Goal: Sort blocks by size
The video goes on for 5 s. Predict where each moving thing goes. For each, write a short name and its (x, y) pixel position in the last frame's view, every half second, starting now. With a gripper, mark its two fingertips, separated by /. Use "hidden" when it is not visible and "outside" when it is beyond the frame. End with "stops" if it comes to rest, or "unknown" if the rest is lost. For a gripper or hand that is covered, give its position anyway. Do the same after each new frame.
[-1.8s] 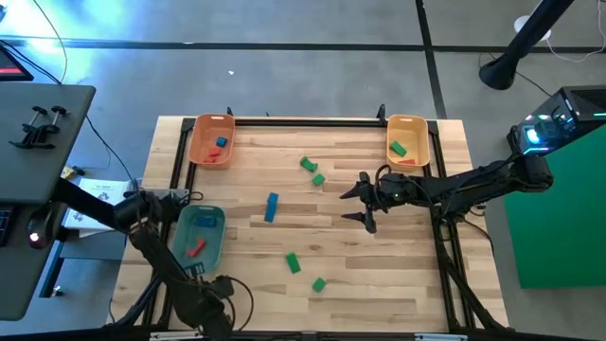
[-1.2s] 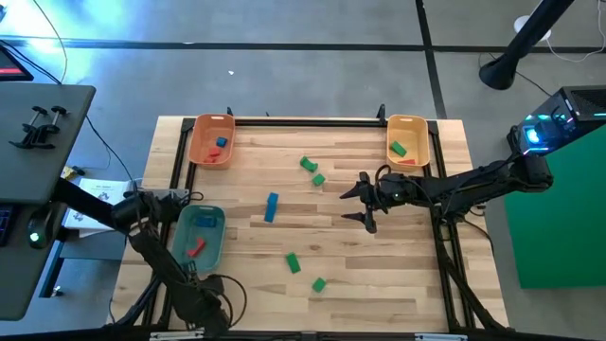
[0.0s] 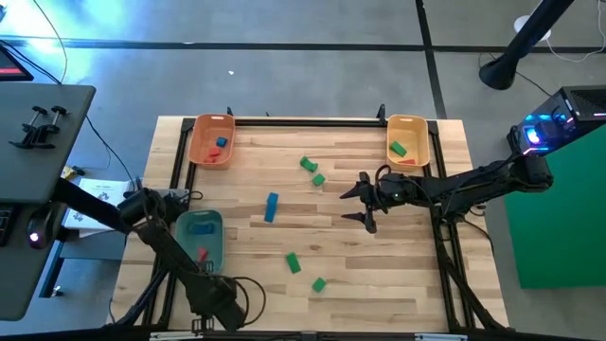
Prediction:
robot's left gripper: (197, 296)/(197, 300) (224, 242)/(225, 245) (204, 239)/(204, 244) (200, 224)/(202, 236) (232, 257)/(234, 262) (217, 257)/(218, 260) (210, 235)/(211, 238) (253, 176)/(258, 179) (277, 143)/(286, 151) (287, 164)/(294, 172) (296, 187)/(301, 198)
robot's right gripper: (341, 216)/(340, 199) (341, 216)/(340, 199) (341, 215)/(339, 198) (340, 215)/(339, 198) (340, 214)/(338, 198) (340, 214)/(338, 197) (340, 203)/(343, 187) (340, 193)/(344, 177) (329, 191)/(331, 175) (326, 186)/(328, 172) (319, 200)/(321, 186)

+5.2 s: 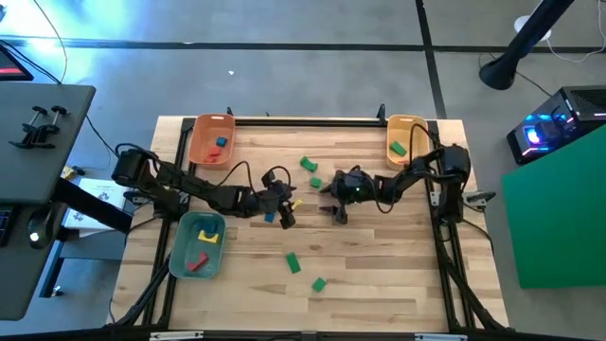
small green cube: (315, 183) (315, 183) (312, 184) (317, 195) (324, 209) (328, 218) (328, 223) (309, 202) hidden hidden hidden
robot's left gripper: (297, 190)/(301, 200) (301, 186)/(306, 196) (309, 194)/(314, 204) (307, 209)/(309, 221) (320, 213)/(319, 224) (333, 212)/(330, 224) (334, 219)/(333, 223) (320, 204)/(321, 208) (239, 151)/(242, 153) (218, 142)/(221, 144) (210, 142)/(218, 148)
robot's right gripper: (319, 210)/(319, 195) (322, 193)/(326, 179) (310, 192)/(313, 182) (311, 198)/(311, 192) (327, 217)/(324, 211) (329, 223)/(325, 217) (329, 225)/(325, 218) (335, 219)/(334, 206) (336, 212)/(337, 198) stops

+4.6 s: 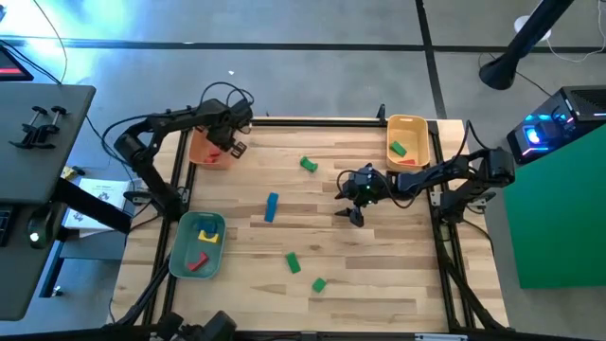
robot's left gripper: (218, 144)/(221, 146) (206, 138)/(215, 145) (227, 136)/(237, 142) (275, 164)/(283, 172) (285, 172)/(294, 181) (292, 160)/(302, 168) (295, 167)/(304, 176) (293, 157)/(301, 167) (293, 131)/(300, 141) (294, 106)/(302, 116) (303, 126)/(310, 136)
robot's right gripper: (335, 214)/(335, 199) (334, 214)/(334, 199) (331, 212)/(331, 197) (338, 190)/(343, 175) (364, 165)/(376, 155) (371, 170)/(384, 161) (370, 167)/(383, 158) (347, 158)/(356, 144) (345, 142)/(354, 127) (351, 127)/(361, 114) (343, 155)/(349, 141)

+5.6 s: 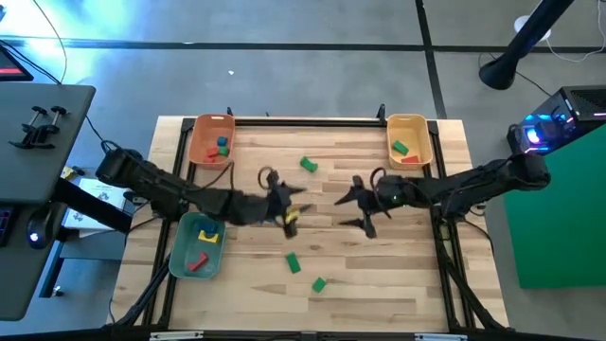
green rectangular block: (294, 262) (294, 262) (301, 254) (312, 240) (318, 231) (324, 220) (368, 157) hidden hidden hidden hidden
robot's left gripper: (308, 190)/(313, 204) (279, 253)/(281, 265) (294, 264)/(294, 267) (319, 213)/(319, 213) (318, 205)/(318, 205) (315, 209)/(315, 209) (292, 192)/(292, 192) (295, 186)/(295, 186) (298, 185)/(298, 185) (299, 195)/(299, 195) (299, 195)/(299, 195)
robot's right gripper: (338, 222)/(335, 204) (306, 236)/(300, 219) (316, 230)/(313, 212) (335, 231)/(333, 214) (324, 239)/(317, 223) (319, 234)/(316, 225) (354, 166)/(359, 160) (403, 134)/(410, 132) (399, 142)/(406, 140) (396, 145)/(409, 140) (367, 145)/(377, 137)

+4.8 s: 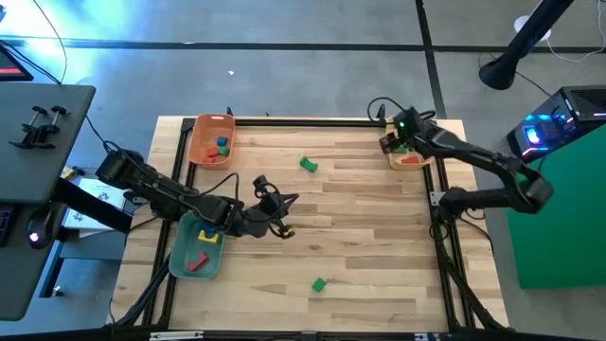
robot's left gripper: (299, 195)/(299, 195) (298, 194)/(298, 194) (305, 202)/(306, 204) (308, 171)/(316, 180) (312, 163)/(320, 171) (312, 161)/(318, 167) (313, 166)/(319, 172) (320, 170)/(322, 173) (318, 178)/(318, 178) (293, 187)/(293, 187) (220, 225)/(221, 225)
robot's right gripper: (391, 136)/(404, 131) (346, 180)/(350, 168) (341, 211)/(342, 196) stops

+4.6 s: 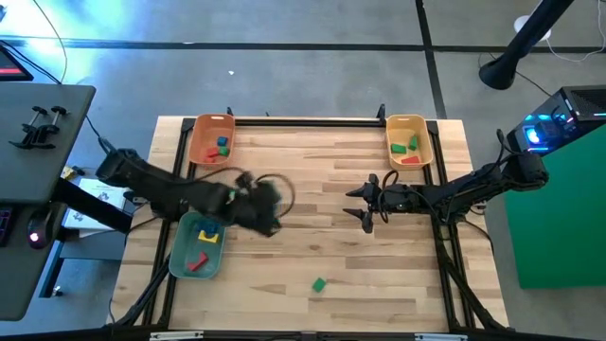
robot's left gripper: (278, 195)/(278, 196) (212, 235)/(212, 235) (208, 246)/(208, 246) (198, 238)/(207, 242) (250, 203)/(258, 209) (264, 189)/(275, 194) (270, 190)/(284, 197) (269, 194)/(280, 200) (270, 194)/(277, 198) (266, 186)/(270, 189) (237, 147)/(243, 149)

